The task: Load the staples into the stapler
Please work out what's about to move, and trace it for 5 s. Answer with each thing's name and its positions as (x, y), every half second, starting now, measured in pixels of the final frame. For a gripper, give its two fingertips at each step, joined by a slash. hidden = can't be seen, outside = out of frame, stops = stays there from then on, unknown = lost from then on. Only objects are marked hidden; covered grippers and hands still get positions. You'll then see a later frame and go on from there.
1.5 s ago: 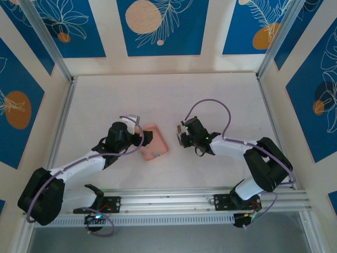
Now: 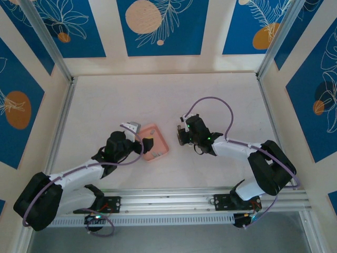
robot's left gripper: (139, 132)/(152, 137) (139, 133)/(153, 138) (140, 133)/(153, 139) (140, 133)/(153, 139) (140, 133)/(153, 139) (140, 133)/(153, 139) (140, 133)/(153, 139) (139, 133)/(152, 139) (143, 125)/(157, 130) (153, 120)/(167, 125) (164, 118)/(177, 122)
robot's right gripper: (181, 131)/(183, 131) (181, 132)/(183, 131) (181, 134)/(183, 134) (180, 134)/(182, 134) (180, 135)/(182, 134) (181, 137)/(183, 136) (181, 138)/(183, 137) (180, 133)/(185, 131) (193, 130)/(199, 129) (202, 135)/(208, 136) (206, 137)/(211, 139)

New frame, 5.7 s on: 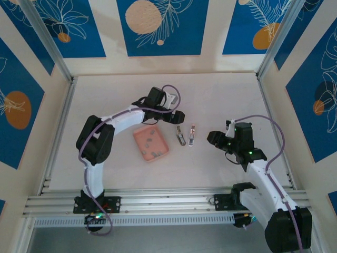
robot's left gripper: (172, 116)/(184, 119) (175, 119)/(186, 121) (182, 126)/(191, 128) (186, 134)/(195, 138) (164, 123)/(175, 128) (151, 124)/(164, 128) (152, 125)/(164, 128) (145, 124)/(158, 125) (130, 136)/(140, 133) (131, 143)/(138, 139) (132, 143)/(137, 140)
robot's right gripper: (208, 135)/(214, 138) (208, 135)/(214, 138) (208, 135)/(213, 138) (207, 134)/(212, 137) (192, 132)/(197, 134) (179, 134)/(184, 135) (182, 140)/(185, 140) (178, 128)/(184, 129) (157, 130)/(163, 129) (146, 134)/(152, 131) (144, 137)/(148, 133)

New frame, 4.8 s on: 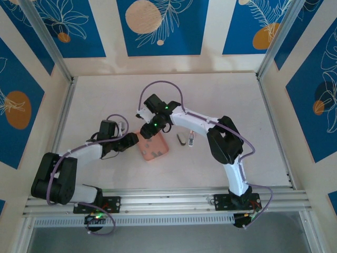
robot's right gripper: (144, 135)/(148, 131) (144, 140)/(148, 135) (146, 142)/(150, 137) (148, 140)/(150, 137) (149, 138)/(150, 137) (148, 133)/(151, 130) (147, 139)/(150, 134) (148, 141)/(149, 135) (149, 142)/(150, 136) (149, 139)/(150, 137) (150, 137)/(150, 136)

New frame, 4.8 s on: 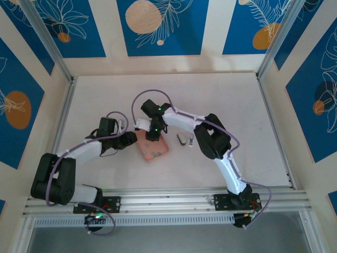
robot's left gripper: (132, 142)/(136, 139) (132, 135)/(137, 133) (143, 137)/(148, 136) (139, 141)/(144, 139) (133, 142)/(138, 140) (134, 144)/(139, 142) (136, 144)/(139, 143) stops
robot's right gripper: (149, 139)/(150, 138) (158, 134)/(159, 133) (183, 144)/(185, 144) (176, 143)/(179, 142) (153, 138)/(159, 137) (149, 136)/(156, 136) (148, 131)/(156, 131) (149, 130)/(156, 131) (147, 129)/(154, 129) (147, 132)/(153, 132) (146, 133)/(152, 132)

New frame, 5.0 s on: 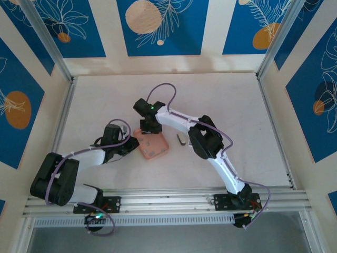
robot's left gripper: (138, 145)/(139, 144) (138, 146)/(139, 145) (133, 145)/(139, 143) (127, 144)/(133, 141) (126, 146)/(132, 143) (126, 145)/(132, 142) (127, 144)/(133, 141) (145, 137)/(151, 137) (149, 136)/(156, 136) stops
robot's right gripper: (146, 133)/(152, 132) (146, 138)/(152, 137) (144, 146)/(150, 143) (147, 145)/(153, 144) (145, 148)/(151, 147) (147, 147)/(150, 146) (151, 140)/(153, 140) (192, 153)/(194, 153) (199, 160)/(201, 160) (199, 161)/(202, 161) (199, 158)/(202, 158)

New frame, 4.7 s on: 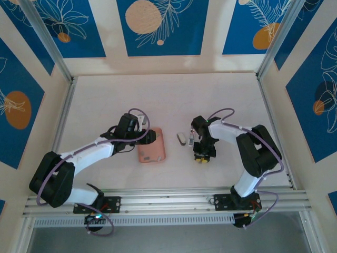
robot's right gripper: (199, 161)/(202, 161) (197, 147)/(199, 148) (193, 142)/(195, 142) (190, 138)/(193, 139) (190, 137)/(193, 137) (192, 139)/(194, 139) (192, 136)/(194, 136) (191, 136)/(193, 136) stops

